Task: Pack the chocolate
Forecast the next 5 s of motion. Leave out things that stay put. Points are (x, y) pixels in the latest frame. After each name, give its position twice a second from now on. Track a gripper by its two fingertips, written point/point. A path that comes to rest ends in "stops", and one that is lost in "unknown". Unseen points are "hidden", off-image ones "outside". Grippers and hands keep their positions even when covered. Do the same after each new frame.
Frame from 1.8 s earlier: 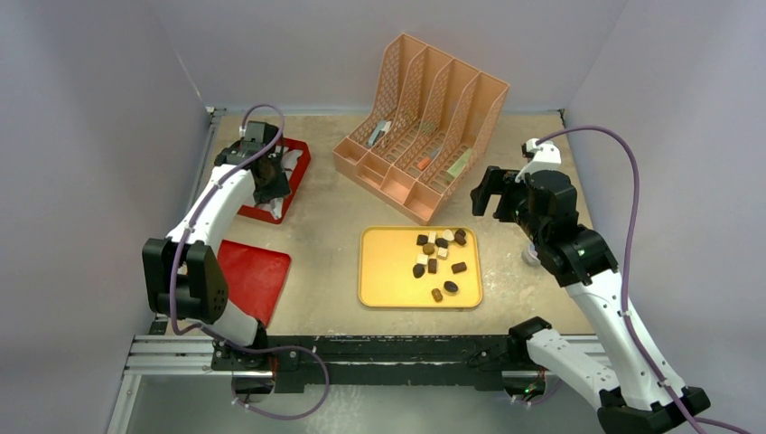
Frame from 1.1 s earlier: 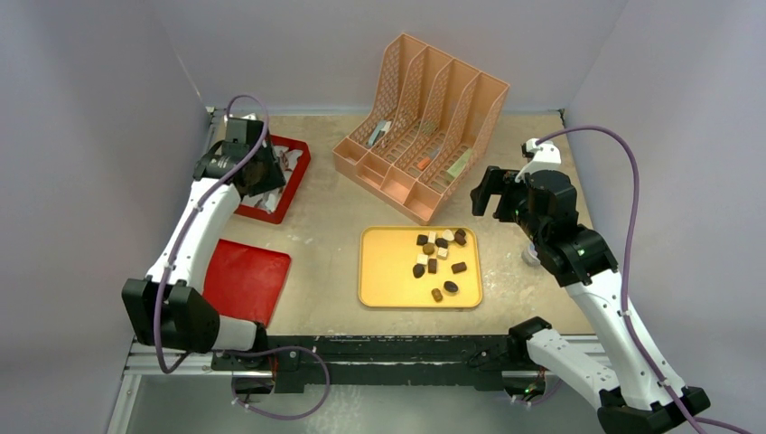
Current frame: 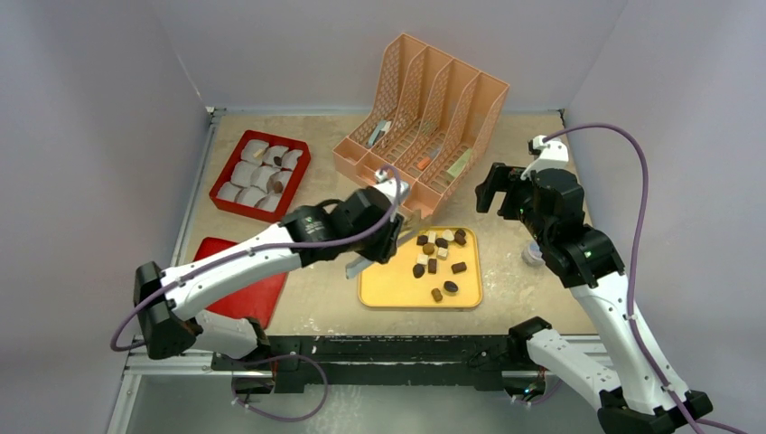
metal tongs: (384, 247) (392, 262) (397, 274) (397, 277) (397, 280) (400, 281) (399, 280) (388, 268) (342, 223) (272, 185) (256, 178)
robot's left gripper: (382, 244)/(394, 250) (391, 267)/(403, 274) (392, 271)/(404, 278) (391, 272)/(403, 279) (390, 276)/(402, 283) (392, 278)/(405, 286) (393, 278)/(403, 284) (387, 263)/(398, 267) (338, 220)/(350, 221) (265, 187)/(275, 183) (257, 187)/(267, 182)

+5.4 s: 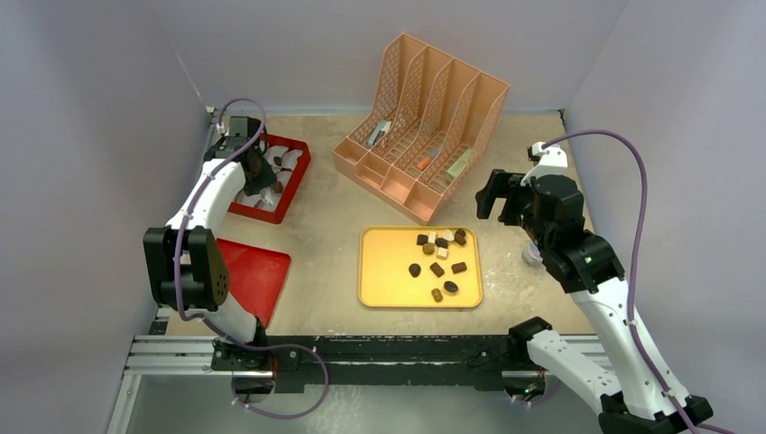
metal tongs: (261, 181) (262, 181) (284, 184) (315, 188) (356, 209) (386, 255) (396, 266) (399, 265) (397, 263) (379, 247) (326, 205)
robot's left gripper: (260, 190)/(270, 185) (260, 193)/(271, 187) (259, 187)/(271, 181) (297, 183)/(310, 181) (352, 210)/(365, 213) (381, 254)/(393, 262) (390, 263)/(402, 272) (396, 263)/(407, 272) (397, 264)/(405, 270) (381, 247)/(391, 252) (323, 199)/(334, 199)

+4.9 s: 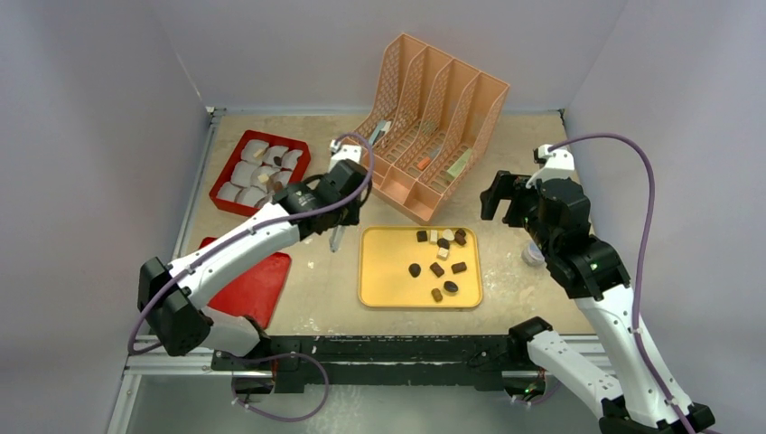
metal tongs: (343, 215) (275, 178) (259, 172) (254, 175) (255, 179) (253, 180) (253, 179) (253, 174) (278, 178) (330, 198) (371, 236)
robot's left gripper: (341, 210)/(352, 211) (272, 174)/(283, 170) (251, 178)/(261, 174) (246, 185)/(255, 181) (248, 189)/(258, 185) (245, 192)/(255, 187) (245, 190)/(256, 185) (243, 183)/(255, 178) (283, 179)/(295, 177) (327, 197)/(340, 199) (378, 244)/(388, 252)

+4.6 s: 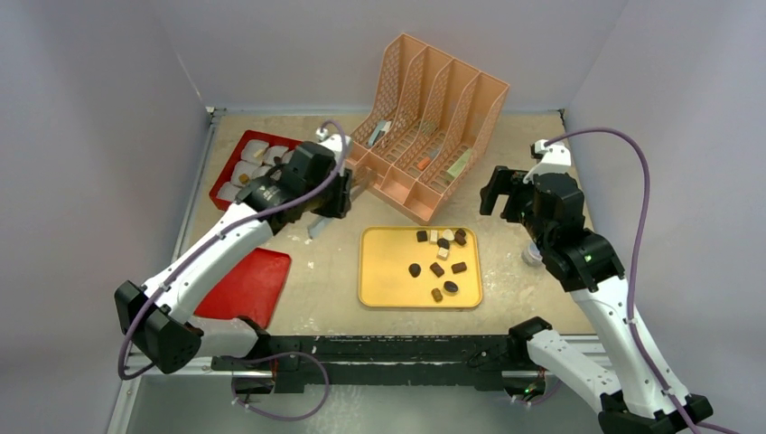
metal tongs: (341, 203) (378, 244) (404, 272) (410, 277) (408, 277) (402, 268) (384, 252) (342, 232) (301, 213) (283, 209) (277, 214)
robot's left gripper: (338, 203)/(350, 206) (383, 249)/(393, 258) (397, 269)/(406, 279) (402, 275)/(411, 286) (401, 274)/(410, 284) (398, 267)/(407, 277) (385, 245)/(396, 252) (346, 221)/(359, 224) (297, 210)/(310, 210) (264, 208)/(277, 205) (261, 216)/(274, 213)
robot's right gripper: (484, 189)/(524, 192) (491, 189)/(532, 192) stops

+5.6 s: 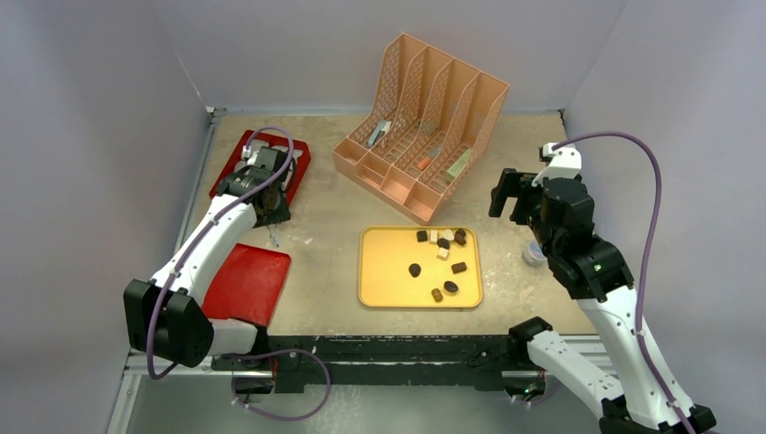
metal tongs: (269, 219) (269, 220) (269, 220) (270, 219) (280, 208) (316, 204) (356, 219) (385, 245) (409, 271) (418, 279) (420, 281)
robot's left gripper: (265, 222)/(278, 219) (265, 222)/(278, 219) (265, 222)/(278, 220) (264, 222)/(279, 219) (272, 210)/(285, 208) (311, 204)/(324, 205) (351, 217)/(363, 221) (393, 254)/(405, 262) (405, 266)/(416, 275) (414, 274)/(425, 283) (416, 273)/(425, 280)

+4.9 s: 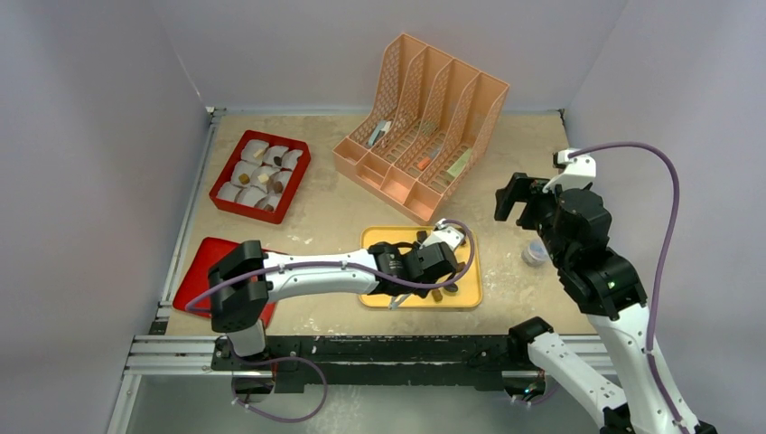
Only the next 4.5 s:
metal tongs: (421, 281) (412, 281) (402, 273) (366, 236) (324, 198) (275, 189) (256, 203) stops
robot's left gripper: (417, 273)/(426, 281) (407, 275)/(416, 281) (395, 263)/(406, 268) (360, 231)/(371, 232) (318, 199)/(329, 198) (269, 191)/(280, 188) (251, 212)/(262, 209) stops
robot's right gripper: (498, 190)/(541, 193) (496, 189)/(538, 192) (495, 189)/(537, 193) (492, 189)/(533, 193) (486, 192)/(525, 196) (482, 193)/(521, 197) stops

